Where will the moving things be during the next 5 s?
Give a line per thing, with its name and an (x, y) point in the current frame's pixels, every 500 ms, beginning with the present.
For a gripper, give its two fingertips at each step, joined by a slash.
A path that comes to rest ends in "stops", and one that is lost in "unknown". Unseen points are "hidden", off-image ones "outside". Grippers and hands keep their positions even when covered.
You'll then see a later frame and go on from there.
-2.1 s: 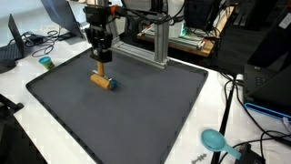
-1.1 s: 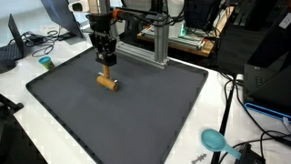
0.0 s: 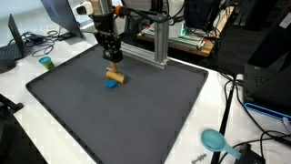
wooden roller: (115, 74) (106, 69) (107, 67) (109, 68) (110, 71) (112, 74) (111, 76) (111, 77) (110, 78) (109, 79) (102, 83)
gripper: (109, 55)/(115, 57) (97, 45)/(104, 48) (102, 45)/(109, 47) (104, 46)/(111, 48) (105, 48)/(112, 50) (107, 55)/(114, 57) (106, 57)/(112, 59) (106, 58)/(113, 60) (104, 59)/(112, 61) (102, 59)/(108, 62) (98, 65)/(104, 68)

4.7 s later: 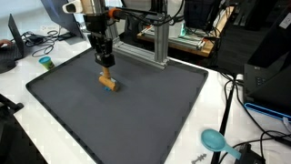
wooden roller: (108, 79) (100, 85) (95, 71) (96, 67) (100, 67) (105, 68) (110, 68) (109, 71) (108, 75) (107, 79) (109, 78)
gripper: (101, 60)/(107, 62) (96, 64)/(101, 67) (89, 44)/(95, 47) (98, 41)/(104, 43) (98, 44)/(104, 46) (104, 45)/(111, 47) (106, 46)/(113, 48) (107, 48)/(114, 51) (104, 52)/(111, 55) (103, 59)/(110, 62) (104, 58)/(111, 61)

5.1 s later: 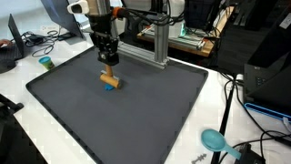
wooden roller: (110, 77) (111, 77) (111, 76) (111, 75) (106, 71) (102, 68) (108, 71) (111, 75) (111, 76) (110, 77) (109, 78)
gripper: (104, 58)/(111, 60) (105, 57)/(112, 60) (105, 57)/(112, 60) (105, 57)/(112, 60) (107, 56)/(113, 59) (96, 44)/(103, 47) (103, 50)/(109, 53) (107, 55)/(113, 58) (106, 56)/(113, 59) (105, 58)/(111, 61) (104, 58)/(110, 61)

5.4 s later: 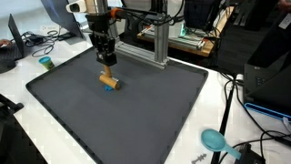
wooden roller: (109, 78) (105, 82) (102, 87) (106, 79) (109, 72) (112, 72) (114, 76) (112, 78) (110, 79) (108, 81) (106, 75)
gripper: (103, 59)/(109, 61) (102, 59)/(108, 62) (99, 66)/(106, 69) (88, 48)/(94, 51) (104, 49)/(111, 51) (107, 51)/(113, 53) (108, 56)/(115, 58) (107, 58)/(114, 60) (105, 59)/(112, 62) (103, 60)/(110, 63) (99, 55)/(106, 58)

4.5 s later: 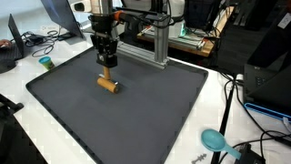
wooden roller: (108, 81) (106, 75) (110, 72) (109, 77) (108, 79) (100, 74) (92, 69) (96, 67) (108, 68) (110, 69) (111, 75)
gripper: (103, 60)/(109, 63) (99, 55)/(106, 57) (107, 50)/(113, 52) (106, 57)/(112, 59) (104, 58)/(110, 61) (101, 60)/(108, 63) (87, 49)/(92, 51) (90, 41)/(98, 42) (103, 46)/(112, 45) (101, 50)/(111, 49) (102, 56)/(112, 56)

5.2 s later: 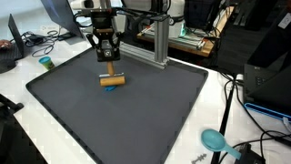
wooden roller: (112, 77) (113, 77) (112, 75) (107, 74) (106, 73) (111, 77) (111, 78) (111, 80) (109, 81) (103, 81) (100, 81)
gripper: (104, 58)/(114, 57) (105, 59)/(114, 57) (103, 57)/(113, 56) (100, 55)/(109, 54) (98, 53)/(107, 52) (102, 58)/(112, 57) (103, 60)/(112, 58) (103, 61)/(112, 59) (103, 63)/(112, 62) (93, 57)/(104, 56) (93, 59)/(101, 60)

